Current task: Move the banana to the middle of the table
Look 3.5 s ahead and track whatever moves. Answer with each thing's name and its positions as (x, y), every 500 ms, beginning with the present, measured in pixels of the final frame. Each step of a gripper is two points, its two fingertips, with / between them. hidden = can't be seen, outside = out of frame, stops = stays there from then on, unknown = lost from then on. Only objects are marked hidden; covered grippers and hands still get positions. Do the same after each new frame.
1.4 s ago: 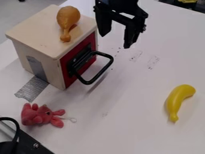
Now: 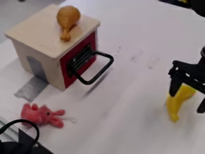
yellow toy banana: (178, 99) (180, 102) (182, 105) (178, 84) (165, 61) (146, 59) (143, 59) (144, 59)
black robot gripper: (172, 96)/(199, 112) (172, 98)/(196, 112) (172, 100)/(192, 111) (167, 80)/(186, 89) (155, 59)/(172, 65) (137, 57)/(152, 63) (133, 50)/(151, 56) (133, 43)/(154, 50)

